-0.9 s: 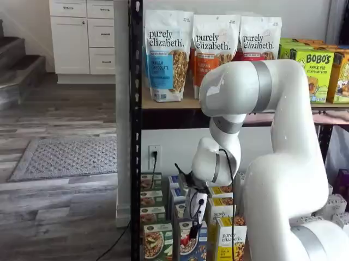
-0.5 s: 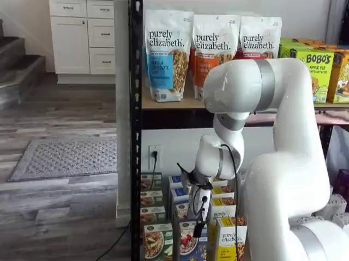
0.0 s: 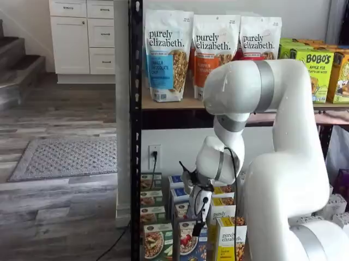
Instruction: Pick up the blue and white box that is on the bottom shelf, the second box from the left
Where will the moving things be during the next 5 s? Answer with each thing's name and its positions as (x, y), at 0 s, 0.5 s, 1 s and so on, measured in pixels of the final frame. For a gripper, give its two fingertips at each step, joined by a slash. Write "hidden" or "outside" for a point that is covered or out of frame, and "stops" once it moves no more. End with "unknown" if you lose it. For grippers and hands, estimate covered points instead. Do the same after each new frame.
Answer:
robot gripper: (195, 236)/(194, 226) (193, 237)/(192, 227) (191, 238)/(190, 228) (191, 239)/(190, 229) (192, 241)/(191, 230) (193, 242)/(192, 232) (193, 242)/(192, 234) stops

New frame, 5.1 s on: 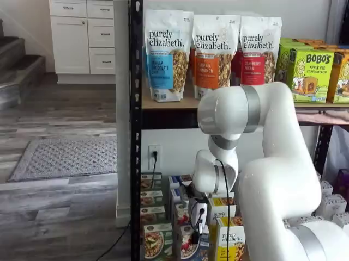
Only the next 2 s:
blue and white cereal box: (194, 246) (198, 251) (203, 255) (208, 254) (214, 244)
robot gripper: (195, 243)/(194, 236) (199, 247)/(197, 240) (203, 252)/(201, 244) (208, 249)/(206, 241) (214, 237)/(212, 229)

